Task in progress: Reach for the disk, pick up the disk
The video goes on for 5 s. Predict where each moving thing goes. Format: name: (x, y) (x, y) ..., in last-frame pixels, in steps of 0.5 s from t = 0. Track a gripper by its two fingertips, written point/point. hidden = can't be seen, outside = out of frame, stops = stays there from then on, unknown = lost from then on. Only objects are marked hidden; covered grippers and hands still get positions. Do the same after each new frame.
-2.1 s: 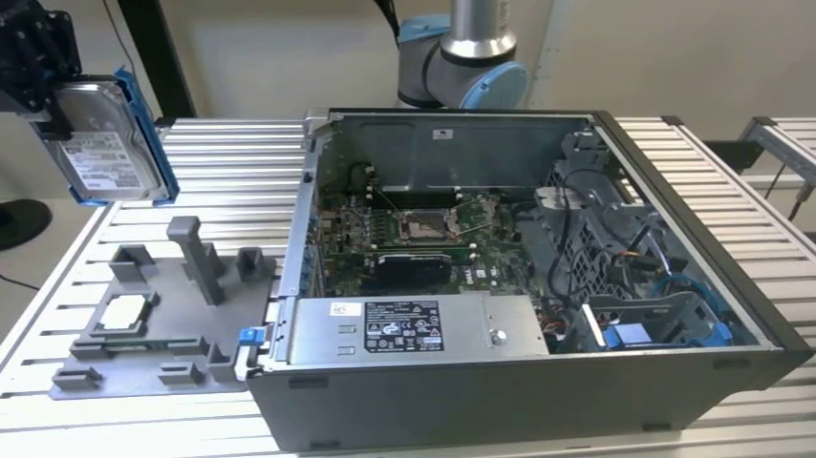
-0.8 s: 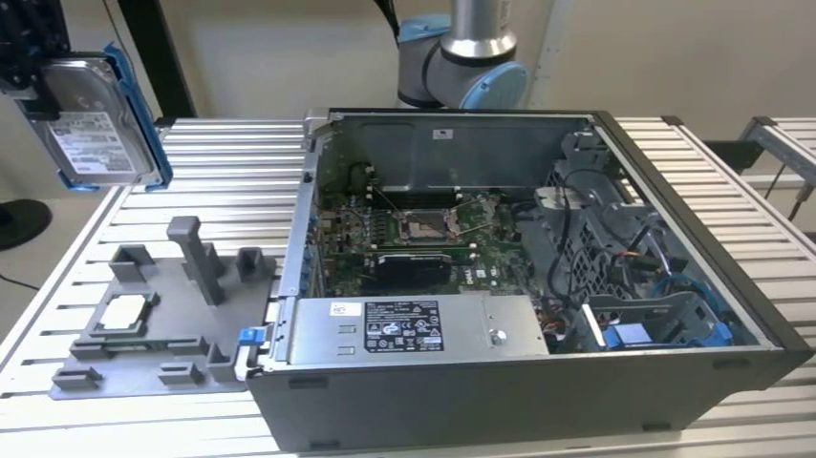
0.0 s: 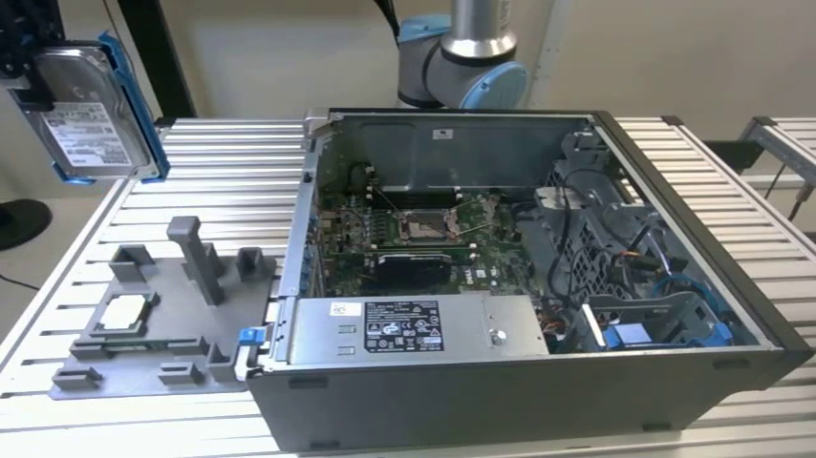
hard disk in blue caddy: (88, 114) (85, 107) (82, 102) (79, 96) (75, 88) (71, 81) (68, 75) (64, 69) (69, 67) (75, 67) (91, 67)
gripper: (53, 102)/(53, 102) (49, 95)/(49, 95) (46, 91)/(46, 91) (41, 83)/(41, 83) (35, 74)/(35, 74) (30, 65)/(30, 65) (25, 57)/(25, 57) (22, 51)/(22, 51) (21, 51)/(21, 51) (28, 51)/(28, 51) (54, 51)/(54, 51)

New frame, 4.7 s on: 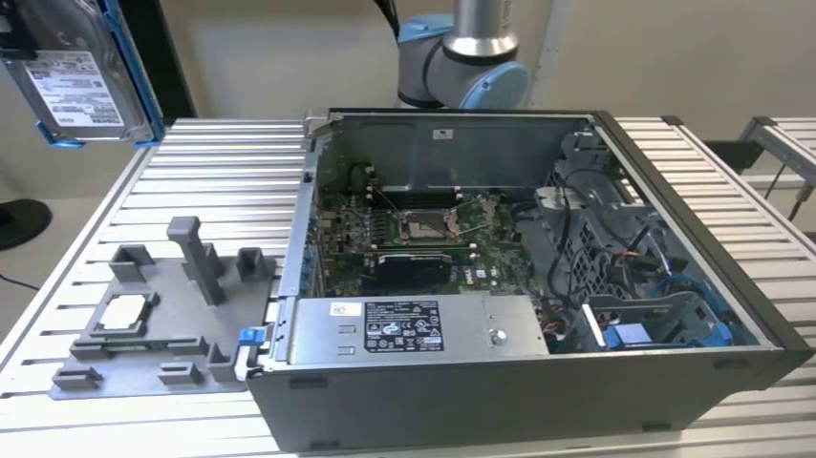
hard disk in blue caddy: (78, 67) (99, 67) (121, 67) (143, 67) (165, 67) (187, 67) (207, 67) (225, 67) (243, 67) (260, 67) (277, 67)
gripper: (37, 51)/(37, 51) (65, 52)/(65, 52) (93, 52)/(93, 52) (115, 52)/(115, 52) (141, 52)/(141, 52) (168, 52)/(168, 52) (190, 52)/(190, 52) (207, 52)/(207, 52) (225, 52)/(225, 52) (243, 52)/(243, 52) (262, 52)/(262, 52)

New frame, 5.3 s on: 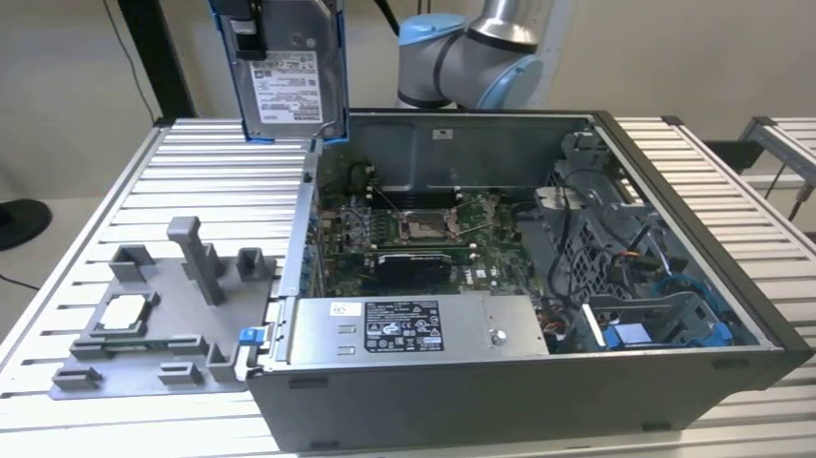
hard disk in blue caddy: (287, 67) (303, 67) (319, 67) (338, 67) (356, 67) (371, 67) (386, 67) (401, 67) (416, 67) (431, 67) (446, 67)
gripper: (273, 52)/(273, 52) (290, 52)/(290, 52) (307, 52)/(307, 52) (325, 52)/(325, 52) (343, 52)/(343, 52) (359, 52)/(359, 52) (376, 52)/(376, 52) (392, 51)/(392, 51) (407, 51)/(407, 51) (422, 51)/(422, 51) (437, 51)/(437, 51)

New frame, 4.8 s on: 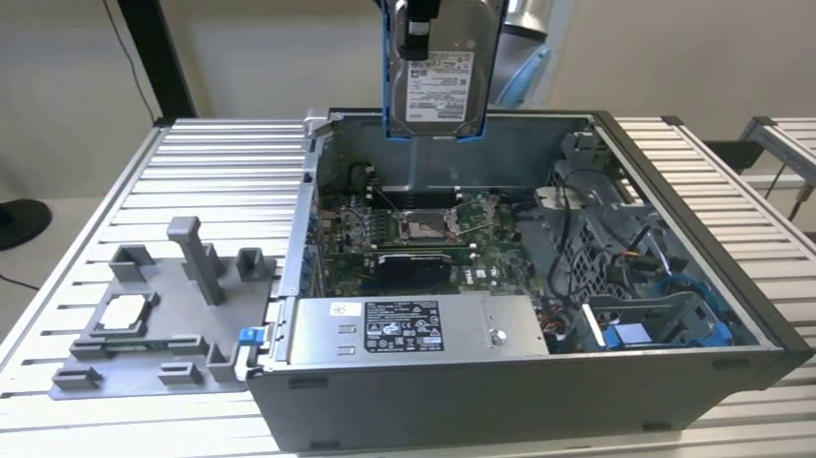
hard disk in blue caddy: (440, 67) (456, 67) (470, 67) (486, 67) (501, 67) (516, 67) (529, 67) (543, 67) (554, 67) stops
gripper: (431, 51)/(431, 51) (446, 51)/(446, 51) (461, 51)/(461, 51) (477, 51)/(477, 51) (492, 51)/(492, 51) (506, 52)/(506, 52) (522, 52)/(522, 52) (535, 52)/(535, 52) (546, 52)/(546, 52) stops

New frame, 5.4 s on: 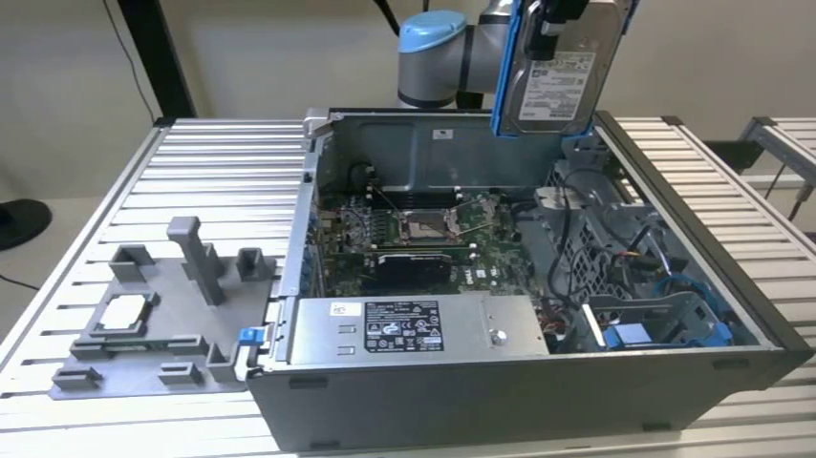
hard disk in blue caddy: (558, 66) (558, 66) (558, 66) (559, 66) (561, 68) (567, 70) (574, 72) (584, 74) (597, 78) (607, 81) (615, 86)
gripper: (549, 51)/(549, 51) (549, 51)/(549, 51) (549, 51)/(549, 51) (549, 51)/(549, 51) (552, 53)/(552, 53) (557, 55)/(557, 55) (563, 57)/(563, 57) (575, 59)/(575, 59) (589, 61)/(589, 61) (599, 65)/(599, 65) (606, 71)/(606, 71)

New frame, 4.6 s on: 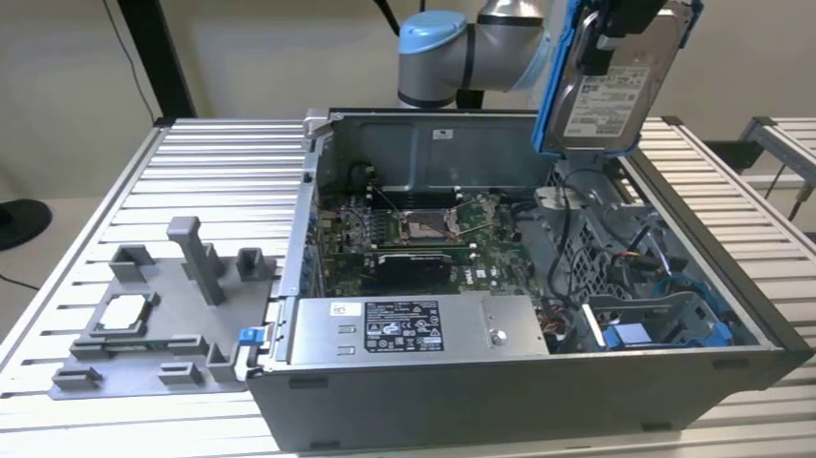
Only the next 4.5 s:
hard disk in blue caddy: (609, 81) (617, 87) (624, 92) (631, 98) (636, 102) (641, 106) (645, 110) (650, 114) (655, 118) (662, 125)
gripper: (600, 66)/(600, 66) (607, 73)/(607, 73) (614, 79)/(614, 79) (621, 87)/(621, 87) (626, 92)/(626, 92) (629, 94)/(629, 94) (632, 97)/(632, 97) (636, 99)/(636, 99) (640, 104)/(640, 104) (646, 110)/(646, 110)

